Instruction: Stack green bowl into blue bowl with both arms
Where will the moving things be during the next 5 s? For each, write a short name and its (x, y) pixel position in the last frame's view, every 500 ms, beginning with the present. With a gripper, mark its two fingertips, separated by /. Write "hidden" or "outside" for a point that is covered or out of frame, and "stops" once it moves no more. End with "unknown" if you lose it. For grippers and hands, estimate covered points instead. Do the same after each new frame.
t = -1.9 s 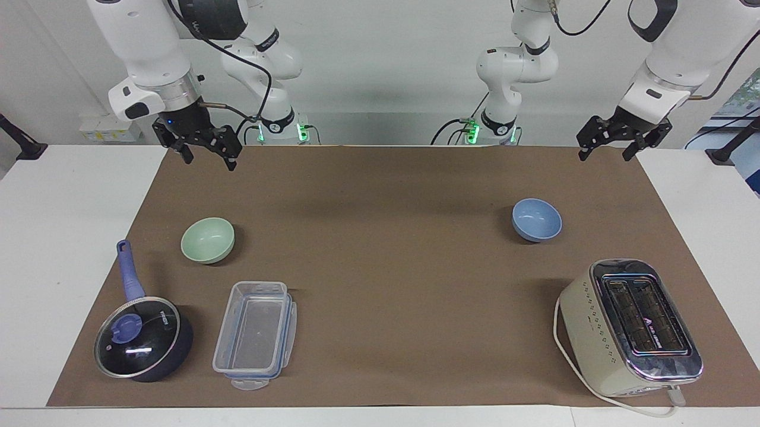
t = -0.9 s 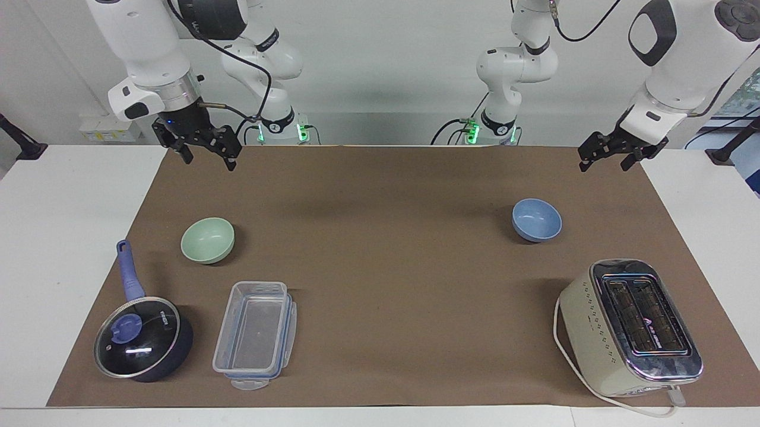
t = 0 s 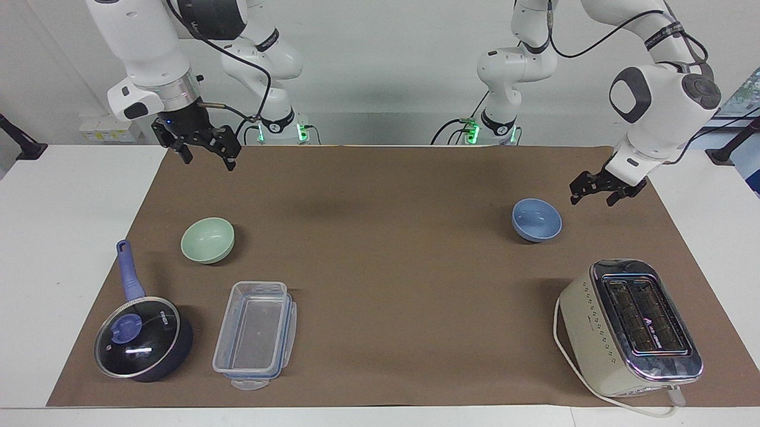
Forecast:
blue bowl: (537, 221) (537, 221) (537, 221) (537, 221) (531, 219) (542, 205) (543, 196) (481, 201) (429, 206) (405, 211) (395, 215)
robot's left gripper: (573, 202)/(607, 203) (551, 211)/(582, 213) (538, 215)/(567, 216) (538, 221)/(556, 221) (547, 221)/(549, 221) (559, 209)/(560, 209) (556, 200)/(558, 200) (500, 204)/(502, 204) (438, 211)/(440, 211) (412, 214)/(415, 214) (415, 221)/(442, 219)

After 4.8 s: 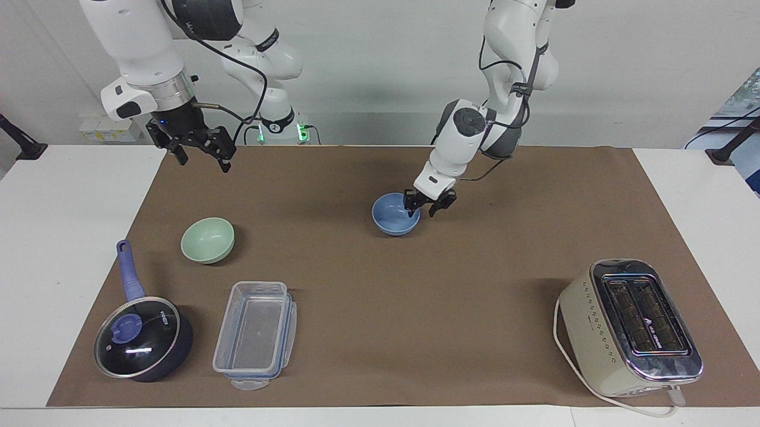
green bowl: (208, 241) (208, 241) (208, 241) (208, 241) (208, 241) (208, 241) (210, 241) (211, 241) (214, 236) (241, 220) (310, 203)
robot's left gripper: (410, 217)/(429, 216) (442, 230)/(471, 228) (511, 230)/(543, 230) (571, 214)/(607, 216) (586, 179)/(625, 180) (588, 171)/(628, 171) stops
robot's right gripper: (186, 163)/(226, 170) (177, 171)/(217, 177) (181, 216)/(219, 220) (165, 239)/(200, 240) (172, 244)/(206, 243) (175, 242)/(205, 242) (189, 243)/(193, 243) (188, 242)/(190, 242) (193, 232)/(195, 232) (219, 220)/(221, 220) (282, 208)/(284, 208)

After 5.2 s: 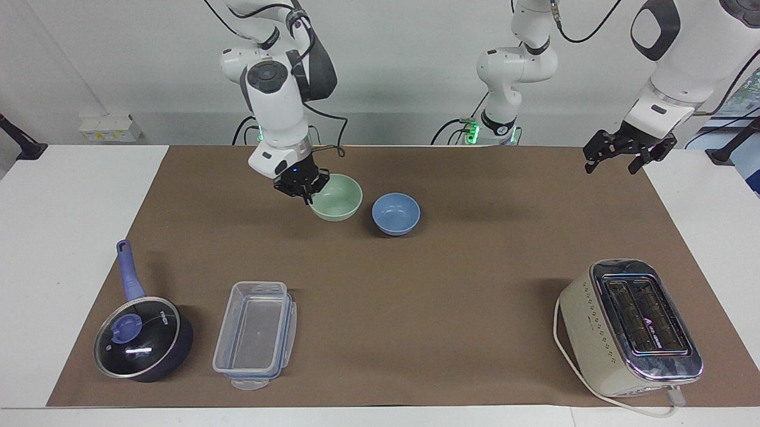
green bowl: (335, 197) (374, 198) (383, 202) (396, 206) (397, 210) stops
robot's right gripper: (308, 203)/(309, 202) (348, 205)/(350, 204) (366, 207)/(368, 207) (371, 212)/(373, 211) (371, 214)/(374, 214) (361, 210)/(382, 207) (319, 199)/(353, 198) (238, 194)/(275, 197) (191, 168)/(231, 173) (189, 159)/(230, 164) (192, 157)/(233, 163)

